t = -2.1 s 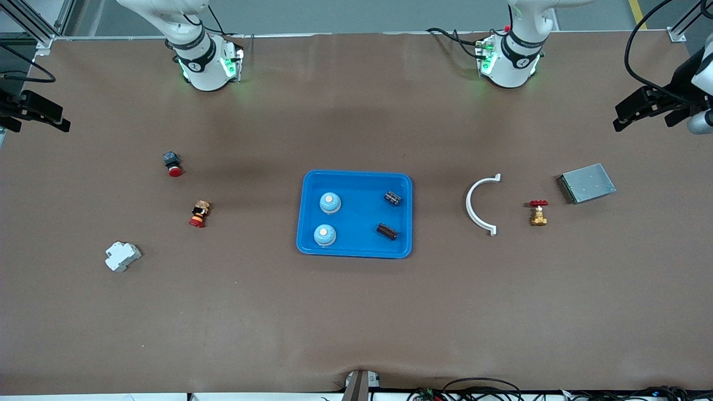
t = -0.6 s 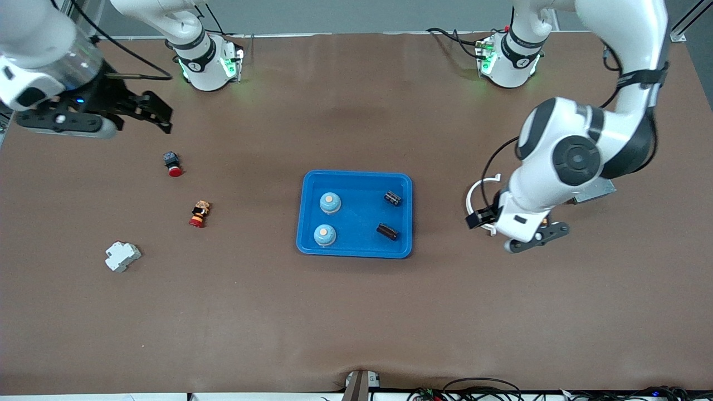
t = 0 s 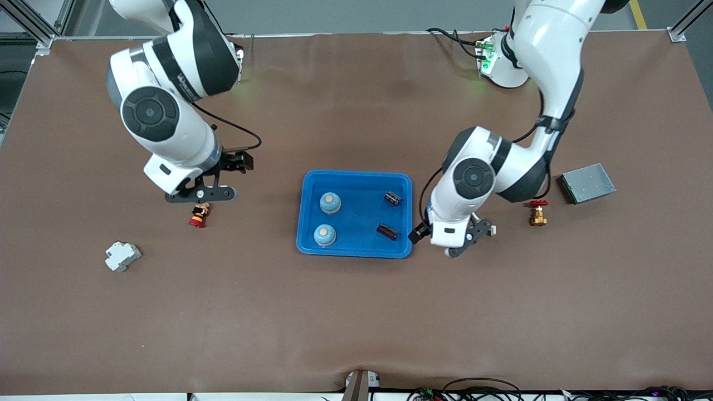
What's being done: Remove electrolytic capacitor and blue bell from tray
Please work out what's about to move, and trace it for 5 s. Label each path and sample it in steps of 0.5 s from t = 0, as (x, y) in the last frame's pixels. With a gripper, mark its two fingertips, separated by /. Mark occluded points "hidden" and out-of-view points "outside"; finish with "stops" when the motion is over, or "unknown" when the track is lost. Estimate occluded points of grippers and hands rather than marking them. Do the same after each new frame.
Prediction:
robot's left gripper: (417, 237)/(441, 217) (393, 241)/(411, 221) (386, 236)/(400, 219) (385, 238)/(396, 223) (386, 241)/(391, 234) (415, 244)/(422, 236) (463, 228)/(470, 221) (500, 213)/(507, 207) stops
robot's right gripper: (204, 172)/(243, 169) (226, 182)/(262, 182) (276, 186)/(309, 191) (297, 197)/(328, 201) (304, 207)/(333, 211) (312, 206)/(340, 210) (316, 202)/(344, 205) (317, 201)/(345, 204) (322, 203)/(341, 205) (321, 199)/(340, 201) (255, 176)/(279, 175)

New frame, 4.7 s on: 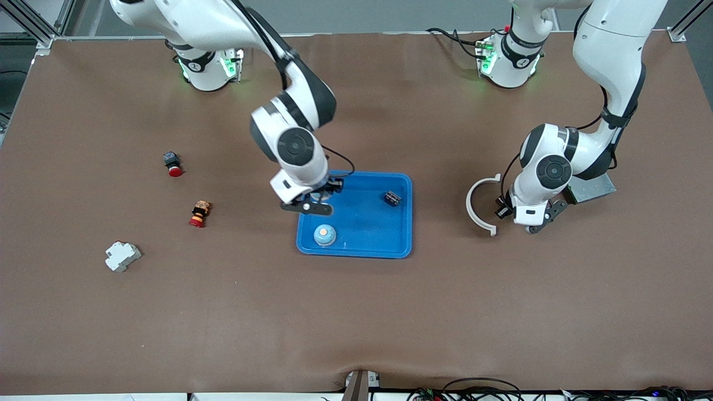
blue bell: hidden (186, 173) (161, 181) (142, 196) (148, 207) (158, 215) (161, 216) stops
robot's left gripper: (503, 211)/(510, 205) (499, 216)/(513, 203) (490, 217)/(513, 196) (432, 217)/(451, 192) (396, 216)/(410, 191) (386, 212)/(399, 187) (388, 209)/(394, 198) (407, 222)/(412, 212) (465, 226)/(472, 216) (535, 223)/(544, 215) (561, 220)/(571, 213)
robot's right gripper: (310, 188)/(331, 191) (212, 173)/(236, 169) (148, 178)/(172, 171) (127, 198)/(149, 190) (141, 211)/(161, 205) (148, 218)/(167, 212) (150, 218)/(169, 212) (153, 218)/(171, 213) (150, 220)/(174, 213) (147, 211)/(175, 204) (190, 196)/(221, 202)

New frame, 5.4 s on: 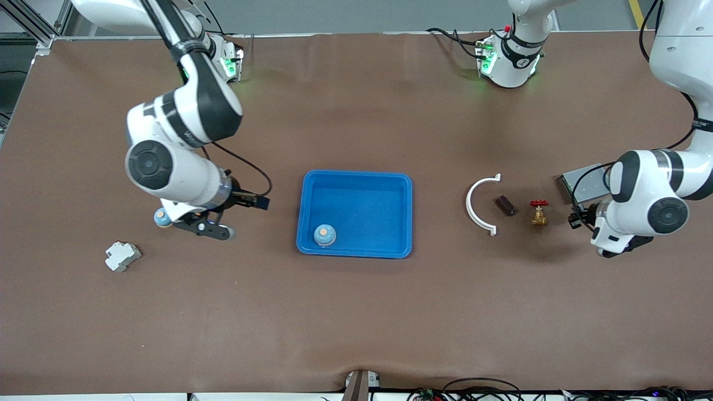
blue bell: (324, 235) (324, 235) (324, 235) (324, 235) (324, 235) (324, 235) (324, 235) (324, 235) (312, 233) (271, 227) (235, 226)
robot's left gripper: (573, 217)/(584, 212) (565, 232)/(575, 229) (570, 239)/(580, 236) (562, 248)/(590, 238) (557, 247)/(588, 236) (581, 227)/(616, 214) (599, 204)/(639, 190) (615, 189)/(658, 174) (617, 167)/(666, 159) (616, 148)/(664, 142) (614, 148)/(662, 142)
robot's right gripper: (229, 196)/(262, 205) (270, 223)/(302, 228) (288, 230)/(319, 232) (301, 231)/(331, 231) (308, 231)/(337, 231) (308, 234)/(337, 234) (309, 235)/(337, 235) (314, 237)/(334, 236) (310, 235)/(330, 235) (241, 225)/(264, 222) (199, 235)/(221, 229)

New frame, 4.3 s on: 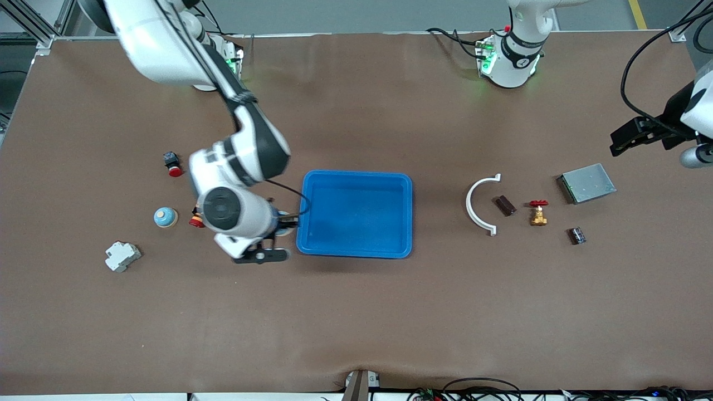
blue bell: (282, 227) (246, 227) (212, 226) (211, 226) (220, 225) (226, 225) stops
robot's right gripper: (270, 225)/(292, 224) (205, 232)/(227, 226) (200, 228)/(222, 223) (198, 228)/(218, 223) (207, 226)/(226, 221) (219, 227)/(237, 222) (218, 227)/(237, 222) (212, 228)/(239, 220) (212, 205)/(242, 201) (183, 160)/(219, 159) (105, 123)/(147, 124)

